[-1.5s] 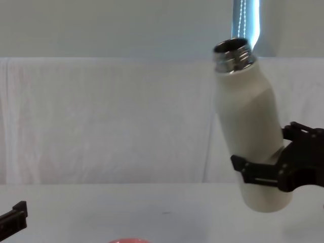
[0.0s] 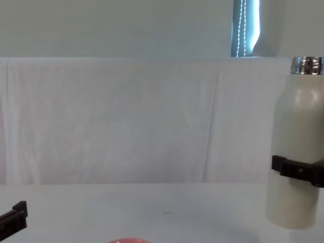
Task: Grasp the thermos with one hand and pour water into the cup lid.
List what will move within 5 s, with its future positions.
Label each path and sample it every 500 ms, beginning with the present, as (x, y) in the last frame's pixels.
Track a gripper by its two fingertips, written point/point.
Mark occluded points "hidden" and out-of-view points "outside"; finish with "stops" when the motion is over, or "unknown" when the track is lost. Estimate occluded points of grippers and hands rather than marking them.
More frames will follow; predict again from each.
cream thermos with steel neck: (299, 148) (283, 157) (272, 163) (267, 168) (263, 172) (259, 175) (259, 177) stops
robot's right gripper: (271, 157)/(305, 154) (260, 168)/(293, 163) (248, 169)/(279, 166) (243, 176)/(274, 172) (237, 180)/(268, 176) (237, 184)/(268, 179) stops

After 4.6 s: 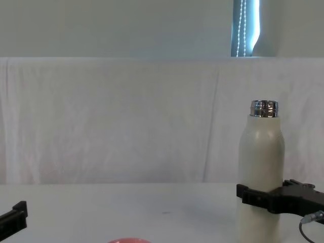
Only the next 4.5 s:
robot's right gripper: (237, 185)/(269, 180) (237, 186)/(269, 180) (239, 188)/(271, 183) (247, 188)/(279, 182) (255, 190)/(287, 183) (269, 196)/(302, 189) (282, 184)/(321, 176) (302, 192)/outside (300, 198)/outside (300, 198)/outside

